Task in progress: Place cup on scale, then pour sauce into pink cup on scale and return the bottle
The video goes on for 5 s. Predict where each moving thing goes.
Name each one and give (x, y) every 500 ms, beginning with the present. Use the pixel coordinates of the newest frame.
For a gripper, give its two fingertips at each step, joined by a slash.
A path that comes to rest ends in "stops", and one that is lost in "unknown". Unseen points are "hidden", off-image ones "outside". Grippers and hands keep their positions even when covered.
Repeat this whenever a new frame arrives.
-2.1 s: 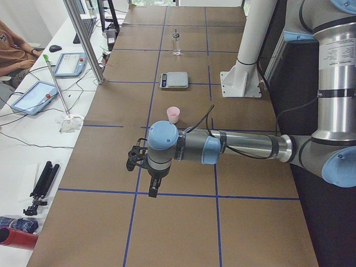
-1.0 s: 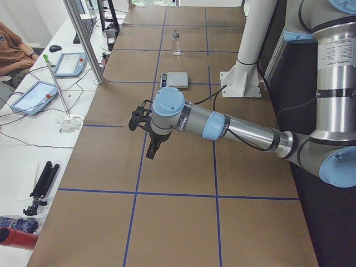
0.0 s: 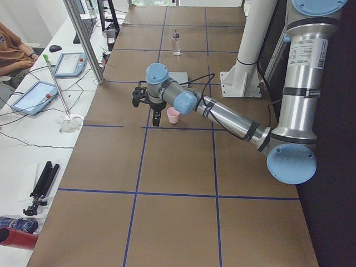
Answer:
pink cup: (173, 115) (173, 115) (173, 115) (173, 115) (173, 115) (173, 115) (173, 111) (171, 95) (170, 79) (170, 75) (170, 70)
robot's left gripper: (157, 125)/(160, 109) (166, 122)/(165, 108) (175, 118)/(172, 105) (174, 120)/(171, 108) (174, 122)/(171, 111) (175, 123)/(172, 113) (174, 120)/(173, 118) (176, 108)/(175, 108) (172, 84)/(172, 84) (168, 70)/(168, 69) (173, 72)/(173, 72)

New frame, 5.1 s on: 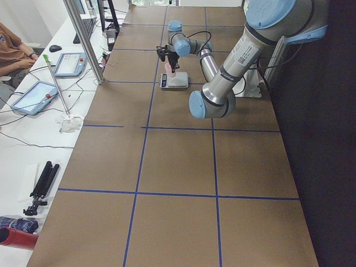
pink cup: (170, 70) (173, 71) (176, 73) (176, 73) (176, 73) (176, 73) (176, 73) (176, 73) (176, 73) (176, 73) hidden
robot's left gripper: (173, 73)/(173, 73) (177, 75)/(177, 75) (179, 77)/(178, 75) (181, 79)/(176, 70) (178, 76)/(174, 66) (162, 76)/(161, 65) (154, 82)/(155, 71) (152, 86)/(155, 75) (149, 92)/(154, 82) (142, 105)/(151, 95) (137, 116)/(149, 108)
robot's right gripper: (171, 5)/(172, 1) (171, 5)/(172, 1) (171, 5)/(172, 2) (172, 11)/(174, 7) (179, 24)/(181, 19) (189, 32)/(191, 26) (189, 31)/(189, 27) (186, 34)/(184, 29) (184, 38)/(182, 33) (183, 41)/(181, 35) (182, 43)/(180, 37)

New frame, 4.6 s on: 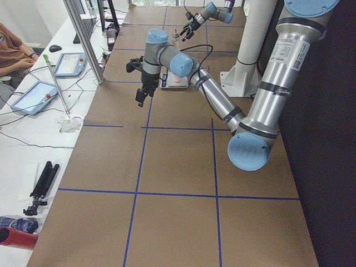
clear glass sauce bottle: (176, 44) (176, 44) (176, 44) (176, 44) (176, 44) (176, 44) (176, 44) (176, 44) (174, 40) (171, 36) (169, 33)
robot's left gripper: (141, 106)/(151, 97) (137, 118)/(149, 109) (135, 122)/(147, 113) (135, 122)/(147, 114) (134, 122)/(147, 114) (134, 121)/(146, 113) stops
robot's right gripper: (183, 41)/(181, 36) (182, 44)/(180, 37) (181, 47)/(179, 41) (179, 48)/(177, 41) (177, 49)/(175, 42) (176, 50)/(173, 43) (175, 50)/(172, 44) (173, 50)/(171, 45) (172, 45)/(170, 41) (169, 41)/(167, 36) (167, 41)/(164, 34)

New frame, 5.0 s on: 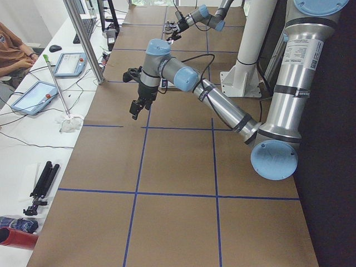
clear glass sauce bottle: (169, 33) (169, 36) (170, 40) (171, 43) stops
robot's left gripper: (135, 119)/(147, 110) (126, 129)/(140, 121) (114, 154)/(131, 144) (110, 164)/(127, 153) (109, 165)/(126, 154) (108, 168)/(125, 156) (107, 169)/(124, 158) (106, 168)/(123, 157) stops
robot's right gripper: (167, 41)/(164, 34) (164, 41)/(160, 33) (165, 45)/(162, 36) (169, 51)/(167, 42) (169, 52)/(167, 44) (168, 53)/(166, 45) (166, 51)/(165, 43) (166, 51)/(165, 44) (166, 50)/(165, 43) (166, 49)/(166, 41) (166, 47)/(166, 40)

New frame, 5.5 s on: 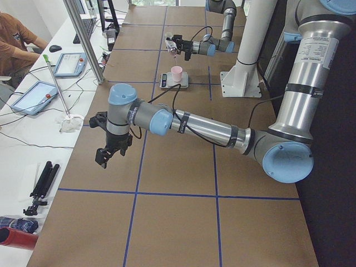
clear glass sauce bottle: (171, 46) (172, 46) (172, 46) (172, 47) (172, 47) (173, 46) (173, 44) (173, 43) (169, 40) (167, 38) (167, 38)
robot's left gripper: (104, 167)/(122, 156) (105, 166)/(122, 155) (105, 165)/(122, 154) (105, 165)/(122, 154) (105, 164)/(122, 153) (105, 164)/(122, 153) (104, 163)/(122, 152) (104, 162)/(122, 152) (103, 159)/(121, 149) (102, 154)/(120, 144) (102, 153)/(120, 143)

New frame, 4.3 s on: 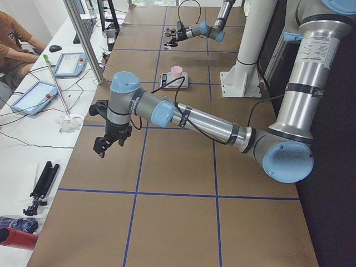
robot's right gripper: (164, 45)/(164, 38) (163, 43)/(164, 38) (164, 42)/(165, 38) (164, 43)/(166, 40) (164, 44)/(166, 40) (165, 45)/(166, 41) (166, 46)/(167, 42) (166, 46)/(167, 42) (167, 46)/(168, 40) (167, 45)/(169, 38) (172, 43)/(173, 36)

